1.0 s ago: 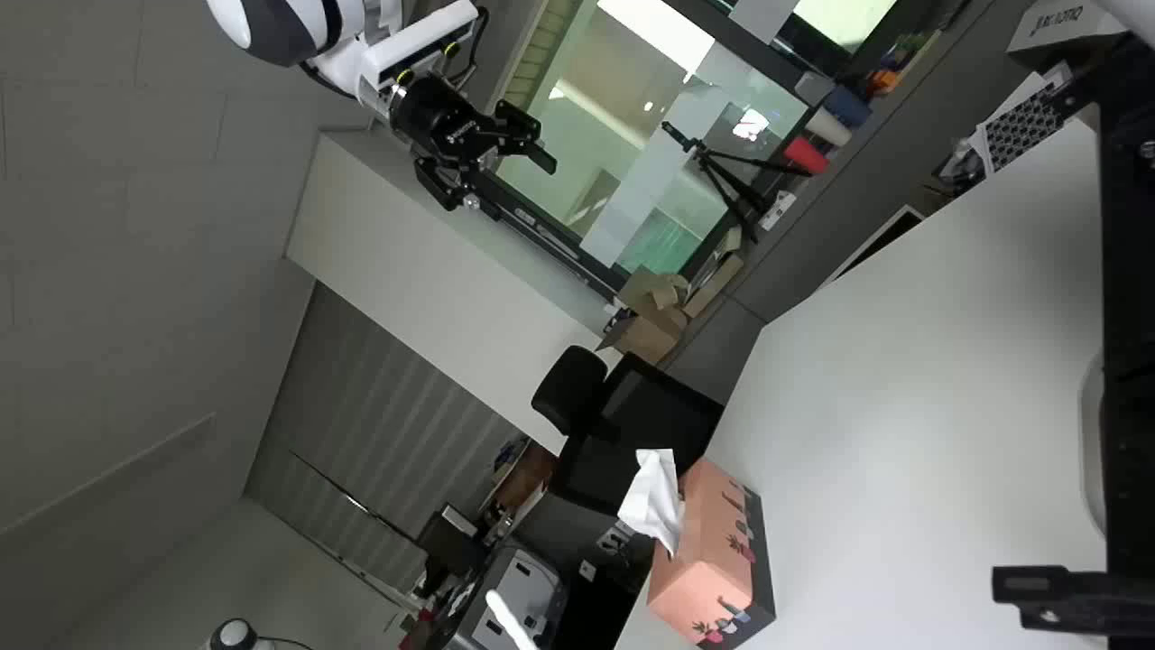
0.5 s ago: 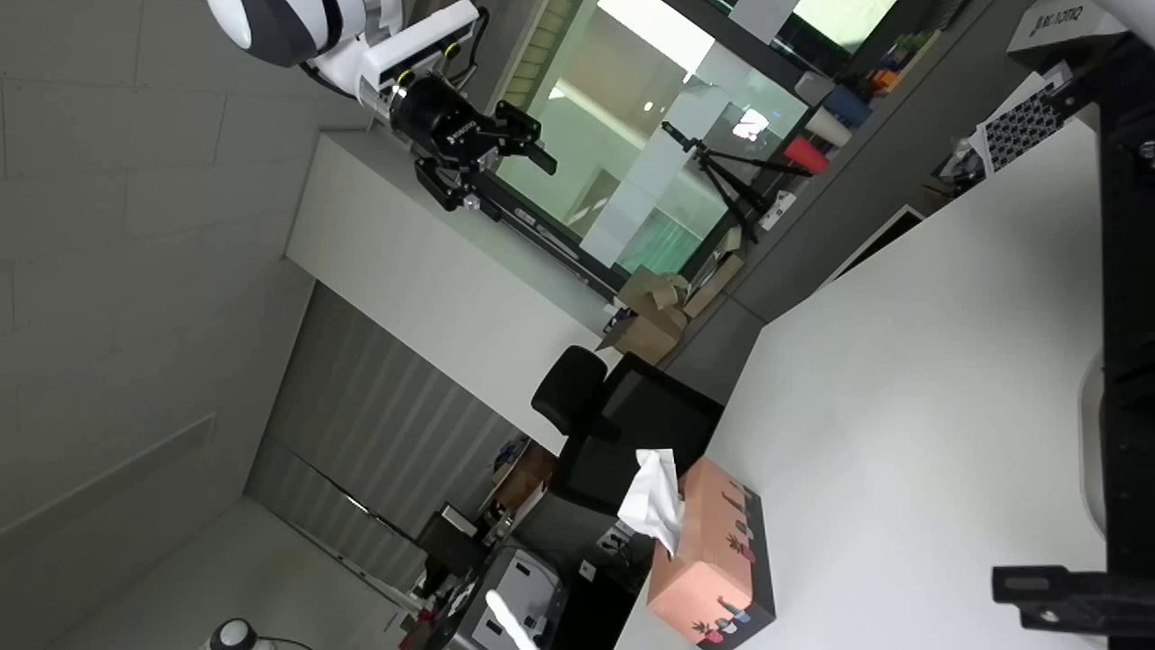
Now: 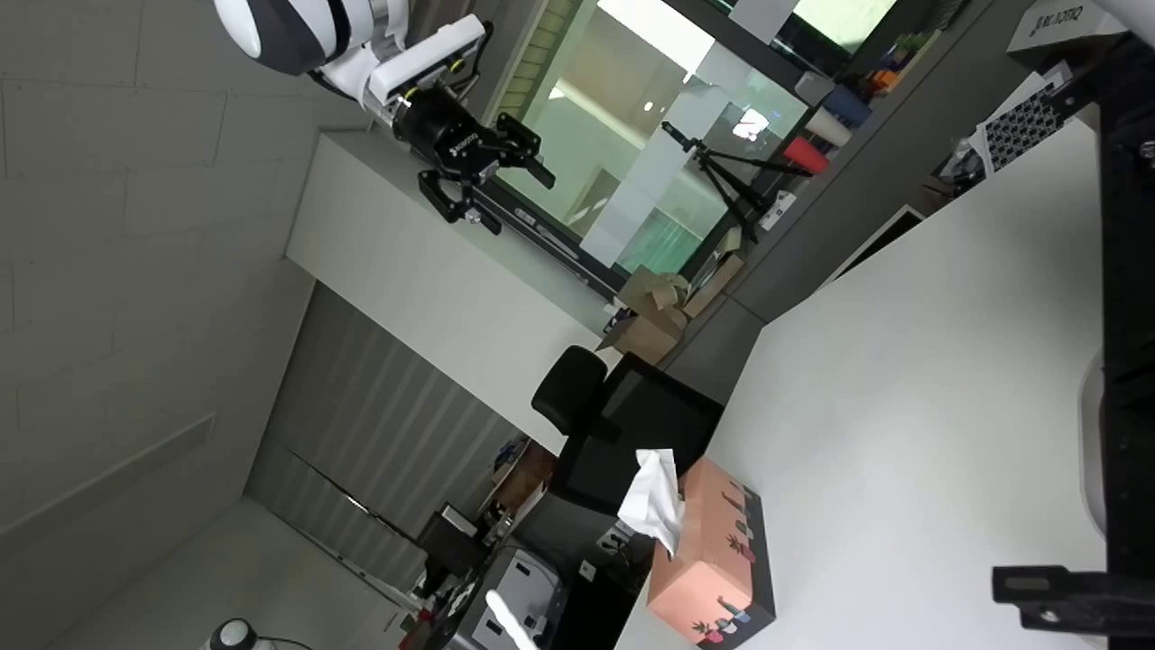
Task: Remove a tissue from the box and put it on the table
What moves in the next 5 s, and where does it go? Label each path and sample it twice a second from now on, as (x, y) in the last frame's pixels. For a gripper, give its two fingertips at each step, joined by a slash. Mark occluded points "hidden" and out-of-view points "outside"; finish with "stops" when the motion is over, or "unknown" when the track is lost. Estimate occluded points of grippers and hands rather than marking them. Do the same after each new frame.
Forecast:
white tissue: (653, 500) (653, 500) (653, 500) (652, 502) (649, 506) (647, 509) (650, 508) (655, 509) (654, 506) (634, 471) (627, 400)
black two-finger gripper: (550, 184)/(498, 231) (611, 277)/(560, 319) (672, 370)/(623, 407) (705, 439)/(656, 473) (681, 463)/(631, 494) (664, 482)/(614, 511) (670, 482)/(623, 511) (677, 491)/(643, 511) (664, 496)/(658, 499) (625, 458)/(620, 462) (618, 363)/(614, 366)

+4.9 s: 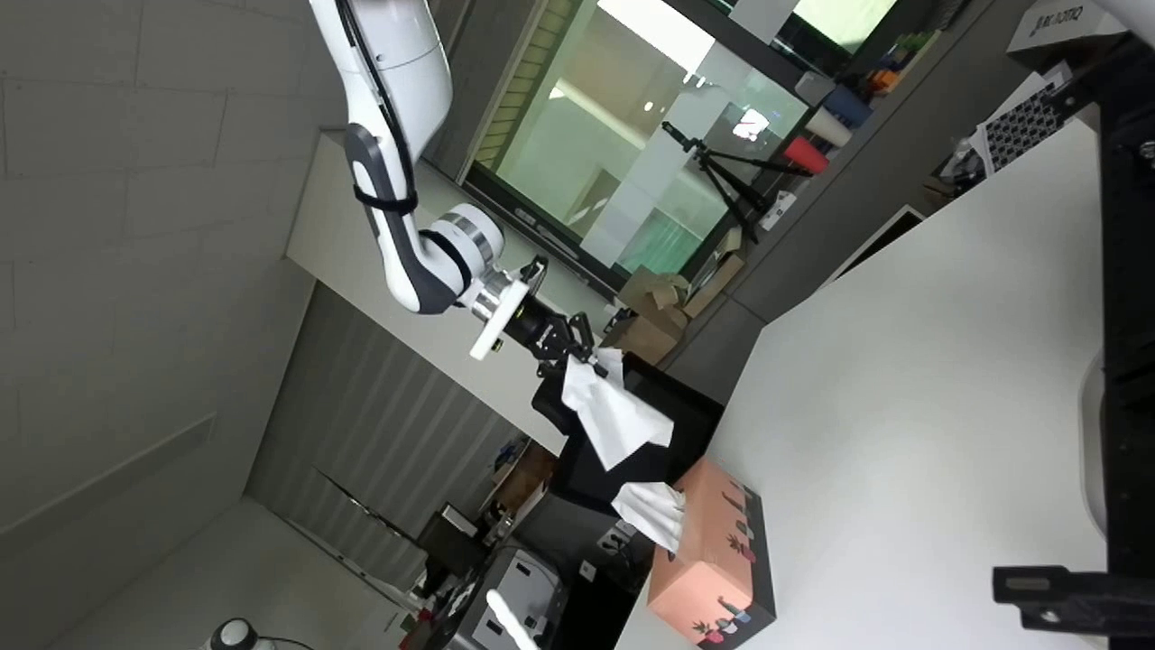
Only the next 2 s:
white tissue: (612, 410) (725, 338) (791, 334) (832, 365) (873, 395)
black two-finger gripper: (606, 372)/(603, 376) (690, 302)/(688, 307) (728, 304)/(721, 317) (742, 344)/(728, 368) (756, 383)/(735, 419)

